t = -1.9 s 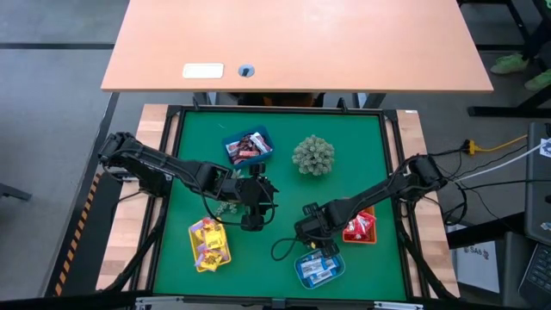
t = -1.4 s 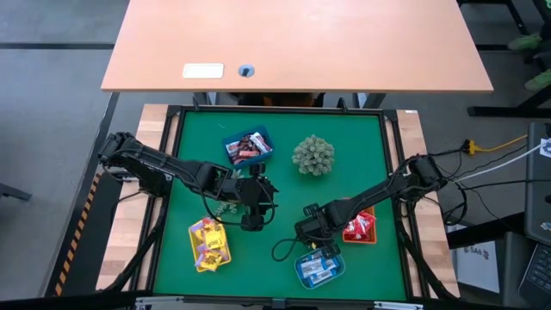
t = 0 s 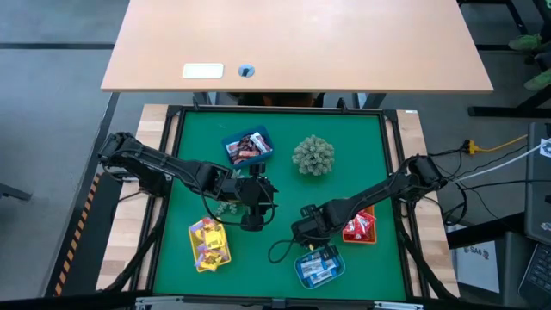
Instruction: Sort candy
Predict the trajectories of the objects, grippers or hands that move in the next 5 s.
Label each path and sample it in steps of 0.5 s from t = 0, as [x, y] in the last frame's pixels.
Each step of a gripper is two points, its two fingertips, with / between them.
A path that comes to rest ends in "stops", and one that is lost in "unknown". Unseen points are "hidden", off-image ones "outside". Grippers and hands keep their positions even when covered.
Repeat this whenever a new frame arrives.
robot's left gripper: [278, 193]/[277, 205] [278, 189]/[277, 201] [276, 190]/[274, 202] [276, 190]/[274, 202] [276, 190]/[274, 202] [276, 190]/[274, 202] [276, 190]/[274, 202] [276, 190]/[274, 202] [267, 183]/[266, 195] [227, 164]/[225, 178] [192, 149]/[190, 163]
robot's right gripper: [313, 240]/[312, 237] [315, 238]/[314, 235] [318, 256]/[316, 252] [319, 272]/[318, 268] [321, 270]/[319, 266] [320, 266]/[319, 262] [322, 270]/[317, 258] [325, 274]/[319, 262] [329, 267]/[326, 257] [332, 238]/[332, 235] [353, 183]/[353, 182]

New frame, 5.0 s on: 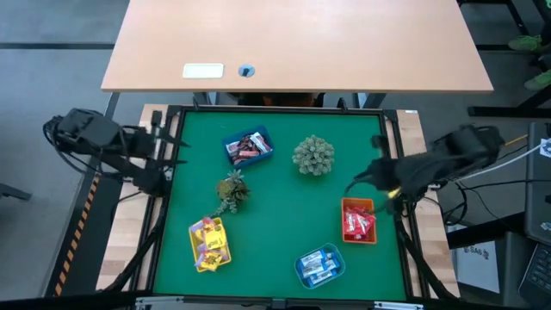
robot's left gripper: [192, 149]/[190, 163] [190, 151]/[189, 164] [193, 154]/[192, 166] [206, 158]/[207, 169] [212, 162]/[213, 173] [214, 163]/[216, 173] [214, 164]/[216, 174] [214, 164]/[216, 174] [215, 164]/[216, 174] [215, 157]/[218, 166] [214, 155]/[217, 164]
robot's right gripper: [353, 183]/[353, 182] [357, 163]/[357, 163] [356, 162]/[356, 162] [345, 168]/[345, 168] [342, 173]/[342, 173] [342, 170]/[342, 169] stops

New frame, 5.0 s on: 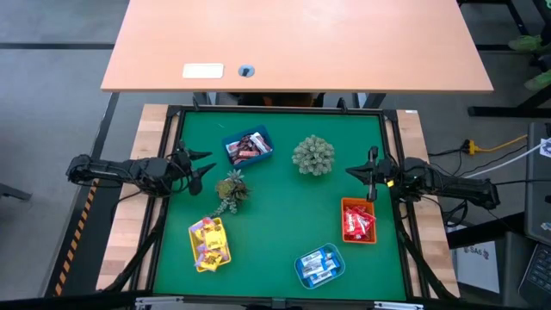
robot's left gripper: [214, 155]/[217, 164] [214, 155]/[217, 164] [212, 153]/[216, 162] [213, 155]/[216, 164] [218, 167]/[218, 177] stops

